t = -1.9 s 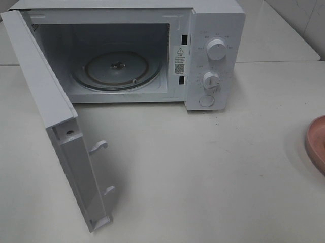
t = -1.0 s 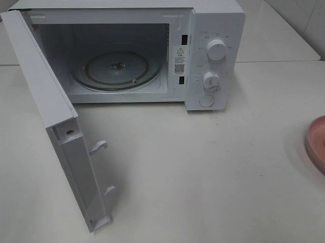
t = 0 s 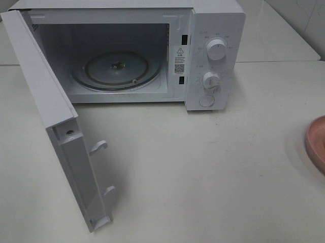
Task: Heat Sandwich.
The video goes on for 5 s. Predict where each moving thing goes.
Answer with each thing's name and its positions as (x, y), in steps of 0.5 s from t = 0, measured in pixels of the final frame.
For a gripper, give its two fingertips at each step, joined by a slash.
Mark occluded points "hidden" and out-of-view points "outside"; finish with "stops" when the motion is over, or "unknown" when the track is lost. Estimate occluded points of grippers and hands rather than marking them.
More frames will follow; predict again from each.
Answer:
white microwave door: (54, 114) (54, 114) (54, 114) (54, 114) (54, 114) (54, 114) (55, 113) (63, 110) (93, 91) (102, 78) (107, 68)
black robot gripper: outside outside outside outside outside outside outside (41, 113)/(35, 83) (84, 105)/(69, 78) (116, 86)/(98, 62) (144, 68)/(125, 49)

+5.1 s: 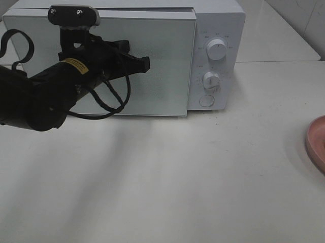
black robot gripper: (148, 64)/(128, 47) (161, 66)/(142, 49) (174, 69)/(156, 52) (185, 70)/(167, 54) (165, 70)/(145, 56) (169, 96)/(161, 89) (156, 132)/(150, 120) (88, 137)/(81, 113) (2, 135)/(0, 116) outside outside

